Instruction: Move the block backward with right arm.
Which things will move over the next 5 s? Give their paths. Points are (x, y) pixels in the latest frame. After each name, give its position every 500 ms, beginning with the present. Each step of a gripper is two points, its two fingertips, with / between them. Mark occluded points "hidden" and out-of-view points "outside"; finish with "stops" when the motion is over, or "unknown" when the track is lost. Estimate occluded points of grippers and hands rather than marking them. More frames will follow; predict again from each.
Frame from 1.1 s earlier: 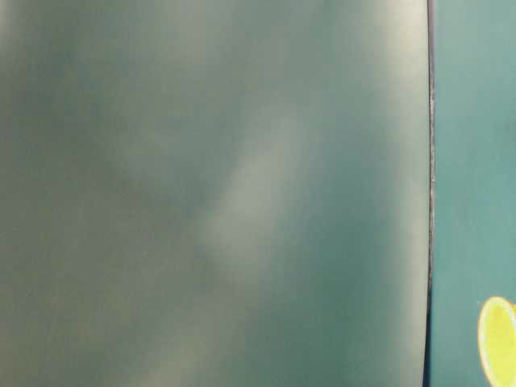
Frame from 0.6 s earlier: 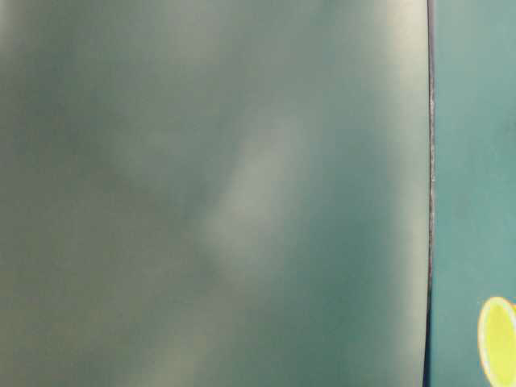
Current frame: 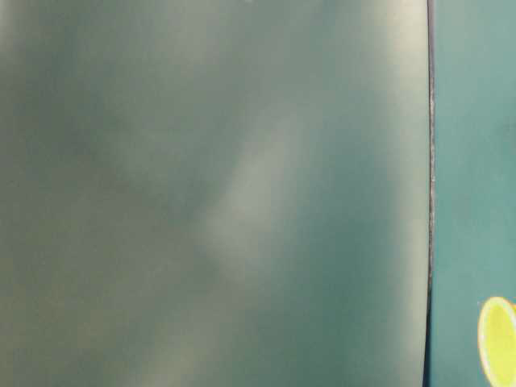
orange block: hidden hidden hidden hidden hidden (494, 41) (417, 61) (365, 77) (343, 90) (334, 102) (320, 108)
black robot gripper: outside (398, 29)/(384, 45) (495, 48)/(486, 61) (514, 48)/(509, 60) (514, 51)/(501, 61) (513, 54)/(492, 62) (431, 73)/(418, 80) (375, 90)/(369, 94) (350, 104)/(349, 105) (339, 116)/(341, 113) (324, 121)/(329, 118)

